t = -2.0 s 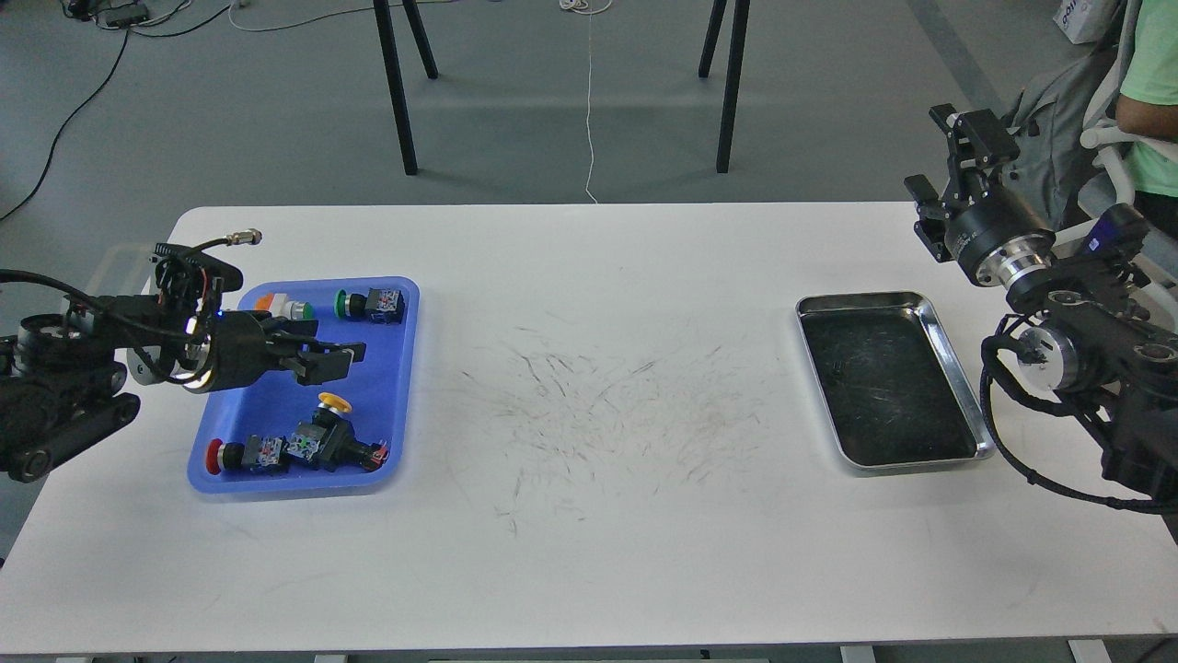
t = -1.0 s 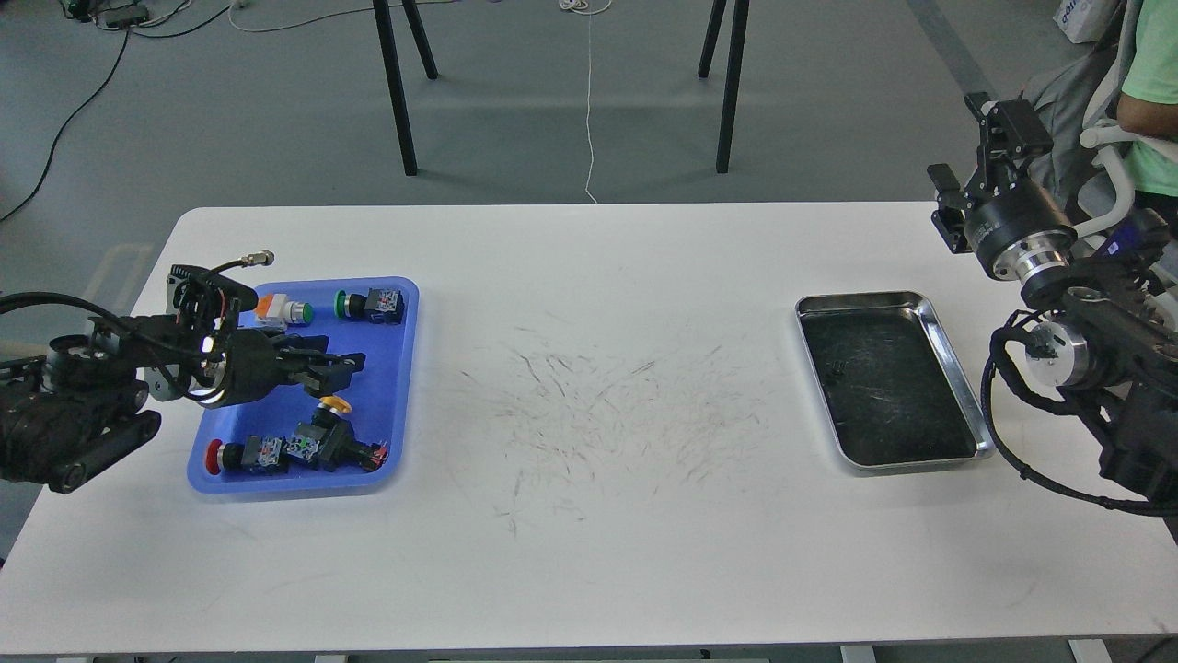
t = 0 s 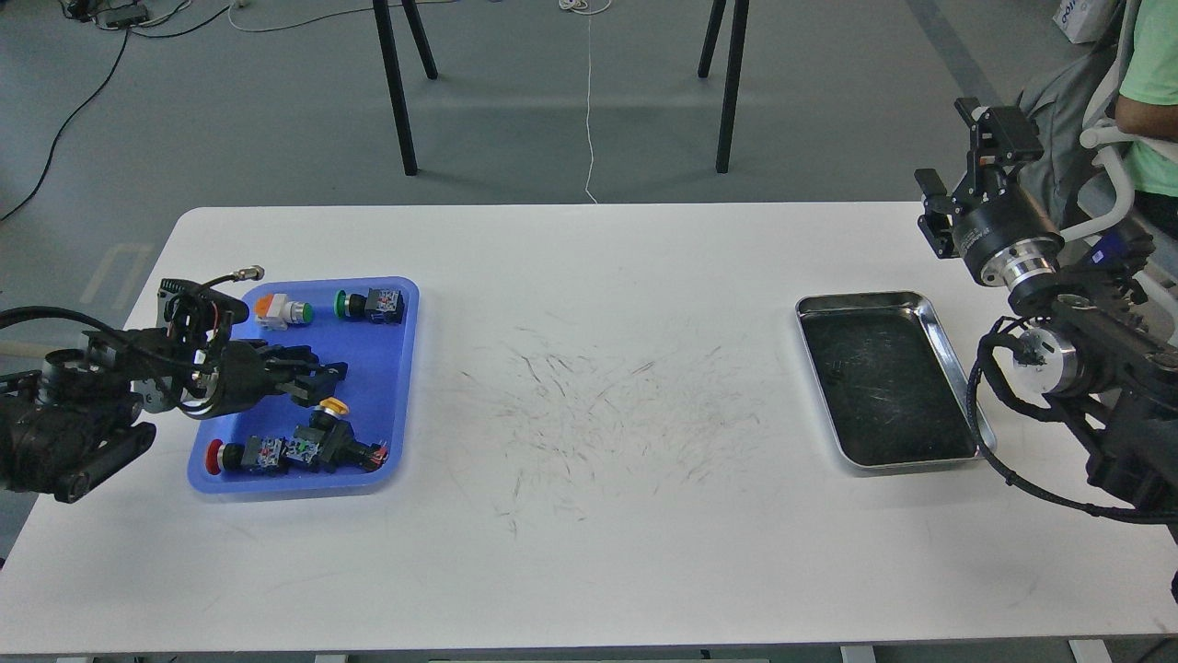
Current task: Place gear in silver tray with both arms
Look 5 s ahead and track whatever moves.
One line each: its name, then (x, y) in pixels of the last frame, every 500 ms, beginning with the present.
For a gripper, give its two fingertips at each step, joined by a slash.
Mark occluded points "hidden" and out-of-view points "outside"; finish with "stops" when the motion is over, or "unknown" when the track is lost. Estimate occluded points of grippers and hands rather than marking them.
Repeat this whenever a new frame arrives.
small black gear: hidden (333, 367) (332, 365) (350, 325) (445, 262) (617, 288) (661, 374) (669, 407) (676, 423) (678, 451) (681, 479)
robot's left gripper: (343, 373)/(311, 358) (336, 378)/(319, 369) (332, 372)/(325, 368) (339, 333)/(332, 330) (442, 244)/(436, 241) (642, 304)/(637, 297) (680, 385)/(676, 378) (676, 416)/(672, 409) (678, 423)/(671, 412) (683, 425)/(671, 406) (717, 352)/(687, 328)
robot's right gripper: (958, 103)/(920, 167) (956, 105)/(918, 170) (954, 107)/(916, 172) (951, 112)/(915, 176) (948, 113)/(913, 177) (954, 103)/(918, 168) (950, 93)/(915, 159) (937, 92)/(906, 158) (936, 91)/(905, 157) (936, 87)/(905, 154) (919, 94)/(891, 160)

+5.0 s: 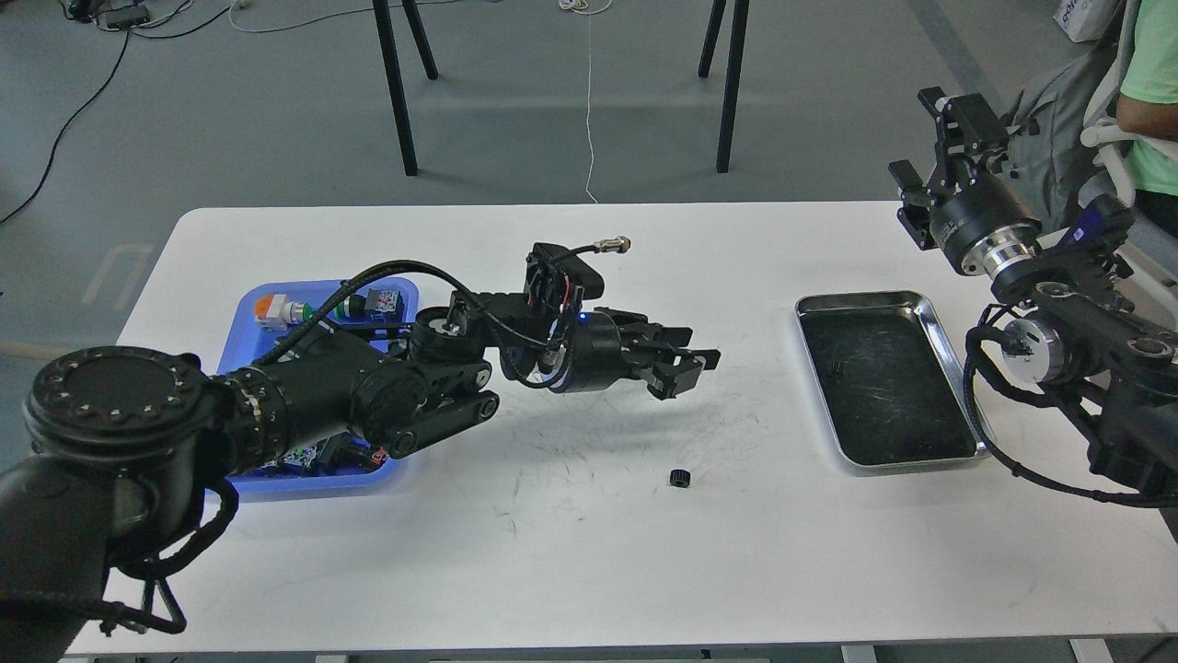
robot's left gripper: (716, 358)/(687, 333) (666, 193)/(617, 207) (513, 97)/(486, 146) (439, 78)/(439, 147) (401, 78)/(413, 152) (372, 66)/(386, 141) (371, 70)/(386, 145) (367, 75)/(382, 149) (368, 80)/(383, 154) (366, 88)/(381, 161) (363, 90)/(377, 163)
robot's right gripper: (920, 94)/(892, 160) (909, 82)/(881, 151) (849, 85)/(839, 152) (721, 247)/(754, 269) (687, 368)/(728, 345) (678, 465)/(704, 409) (673, 495)/(689, 434) (672, 509)/(681, 457) (683, 504)/(689, 464) (683, 493)/(686, 474) (677, 478)/(677, 476)

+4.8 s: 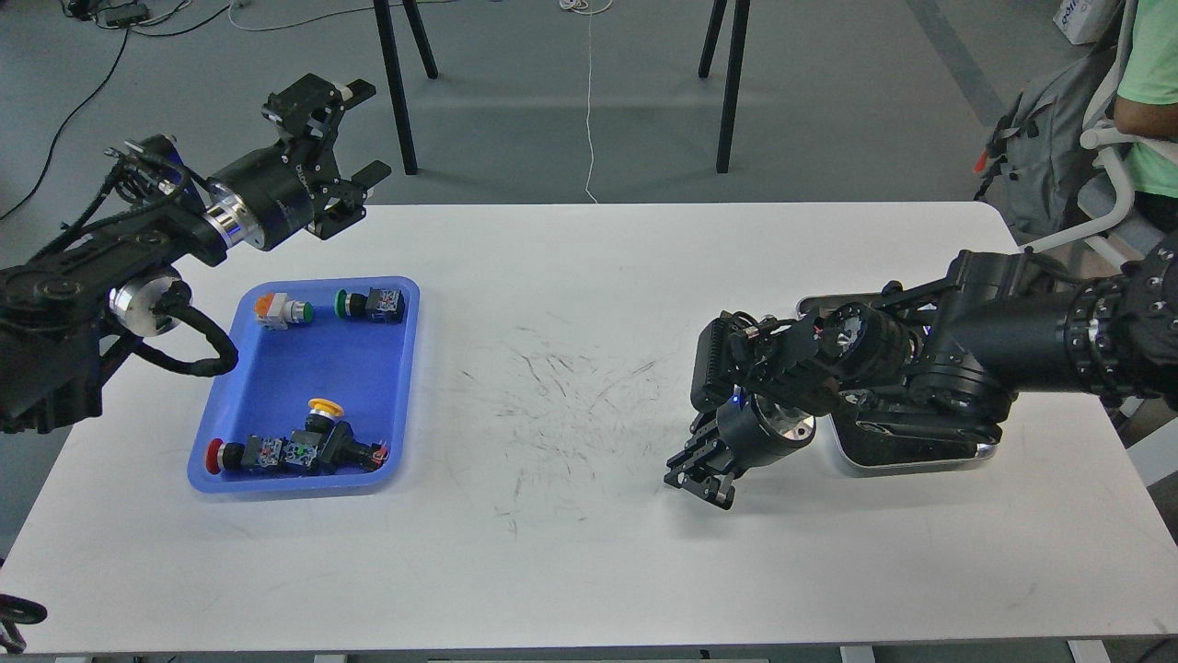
small black gear: (674, 470) (681, 427) (785, 373) (888, 325) (920, 370) (905, 387) (887, 396) stops
robot's left gripper: (364, 90)/(378, 163) (365, 92)/(380, 165) (376, 105)/(389, 177) (405, 121)/(415, 191) (423, 123)/(431, 193) (425, 125)/(434, 195) (424, 132)/(433, 201) (428, 134)/(437, 203) (434, 111)/(443, 182) (436, 65)/(454, 140) (417, 44)/(446, 119)
robot's right gripper: (678, 480)/(678, 479) (682, 441)/(683, 439) (762, 327)/(763, 326) (888, 324)/(889, 324) (934, 361)/(935, 362) (898, 385)/(900, 387) (898, 371)/(920, 391) (949, 271)/(969, 314) (1017, 150)/(1004, 209) (980, 110)/(957, 172) (950, 79)/(925, 145)

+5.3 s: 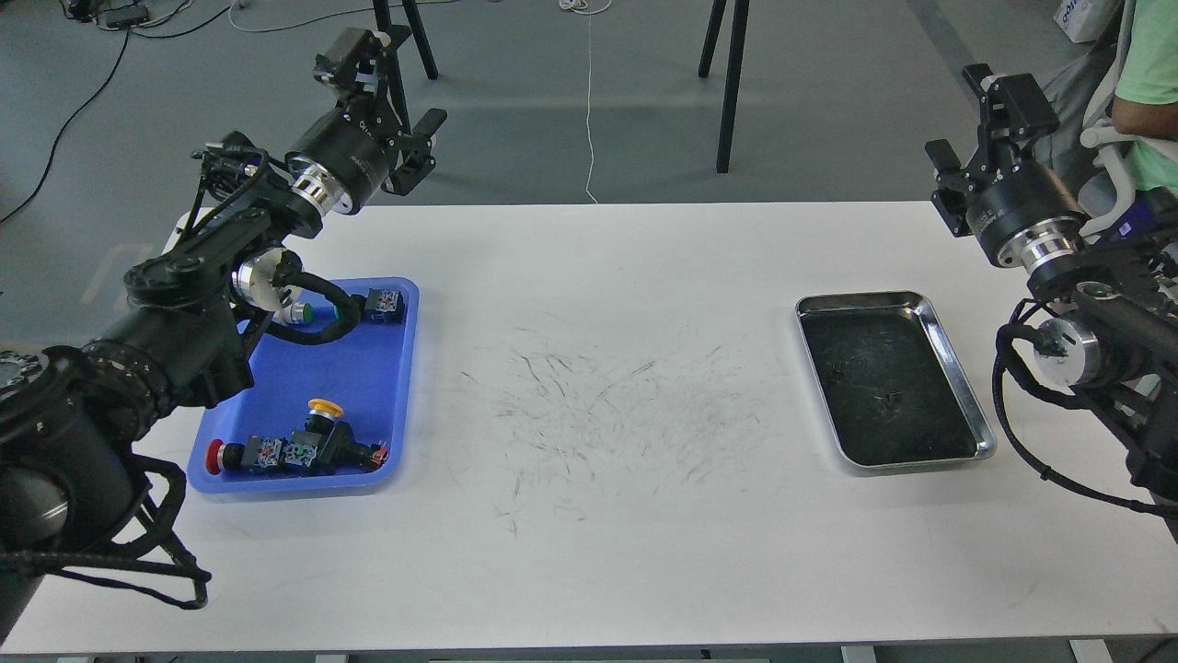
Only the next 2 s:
robot's left gripper: (402, 40)/(436, 115) (396, 82)/(428, 152) (375, 64)/(413, 135) (357, 36)/(402, 109) (368, 44)/(410, 120)
robot's right gripper: (965, 70)/(928, 140) (971, 76)/(922, 147) (967, 94)/(908, 164) (930, 153)/(874, 216) (869, 130)/(822, 199)

